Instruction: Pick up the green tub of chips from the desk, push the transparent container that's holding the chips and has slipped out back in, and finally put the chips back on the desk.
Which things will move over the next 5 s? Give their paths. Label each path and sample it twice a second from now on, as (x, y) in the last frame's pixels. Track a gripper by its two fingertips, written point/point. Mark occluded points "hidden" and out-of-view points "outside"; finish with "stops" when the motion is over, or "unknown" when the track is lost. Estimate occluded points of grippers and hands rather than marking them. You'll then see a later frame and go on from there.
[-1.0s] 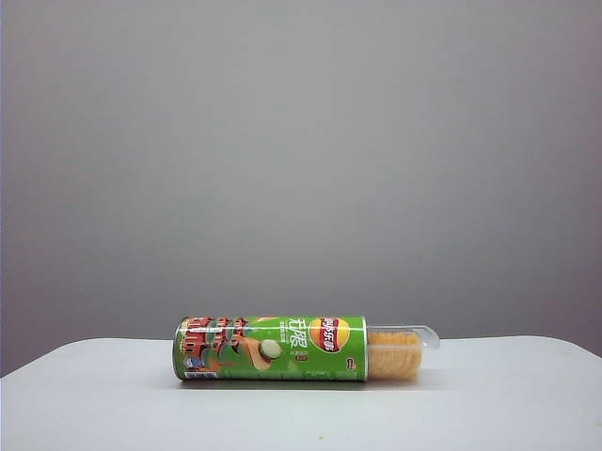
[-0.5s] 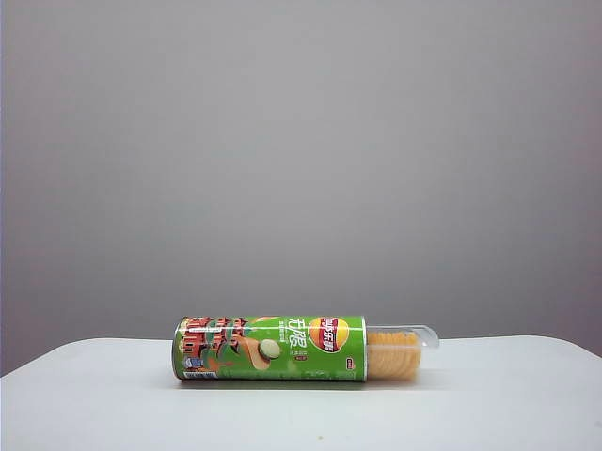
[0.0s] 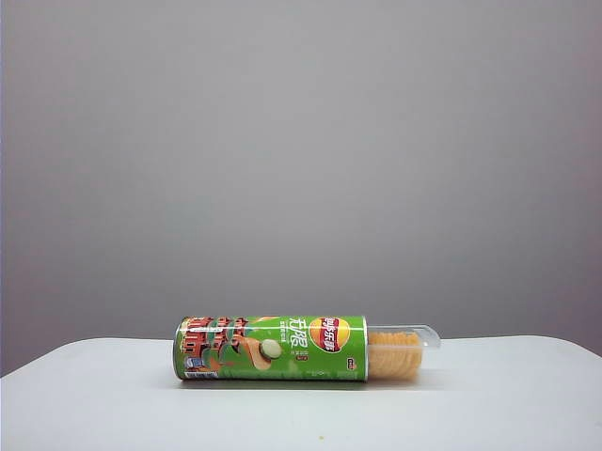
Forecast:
green tub of chips: (270, 348) (270, 348) (270, 348) (270, 348) (270, 348) (270, 348) (268, 344) (286, 295) (303, 246) (307, 245) (318, 244)
transparent container with chips: (346, 352) (346, 352) (346, 352) (346, 352) (346, 352) (346, 352) (343, 349) (361, 292) (379, 235) (374, 235) (349, 239)
robot's left gripper: outside (75, 66)/(77, 67) (175, 165)/(177, 169) (208, 243)/(208, 258) (211, 303)/(202, 330) (227, 338)/(217, 374) (224, 341)/(218, 366) (243, 275)/(241, 296) (256, 259)/(256, 277) (259, 260)/(259, 277) (276, 259)/(276, 276)
robot's right gripper: outside outside (566, 157)/(569, 159) (503, 201)/(505, 203) (492, 215)/(494, 217) (493, 220)/(494, 222) (494, 232)/(496, 236) (474, 196)/(480, 219) (455, 195)/(462, 221) (452, 206)/(454, 211) (416, 210)/(417, 213)

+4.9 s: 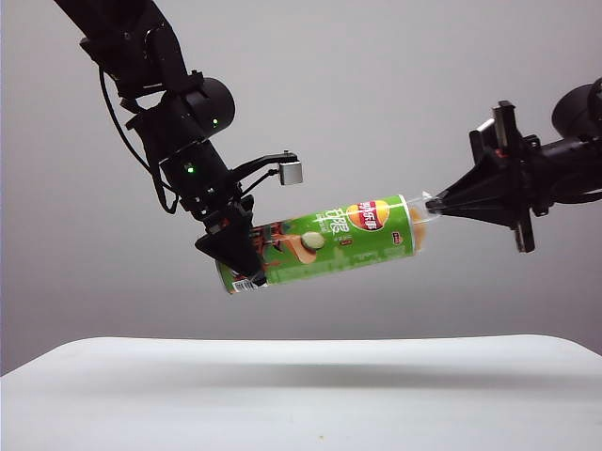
green tub of chips: (316, 243) (325, 246) (261, 270) (253, 352) (257, 350) stops
robot's left gripper: (272, 259)/(273, 276) (285, 258)/(288, 275) (212, 275)/(213, 292) (200, 359)/(197, 378) (203, 359)/(206, 386) (190, 296)/(199, 316) (123, 121)/(152, 142) (33, 63)/(72, 81) outside/(25, 64) outside outside
robot's right gripper: (422, 209)/(423, 212) (410, 205)/(414, 219) (449, 192)/(456, 218) (446, 191)/(453, 217) (447, 192)/(453, 217) (446, 190)/(453, 216) (480, 141)/(482, 144) (567, 14)/(569, 16) outside outside outside

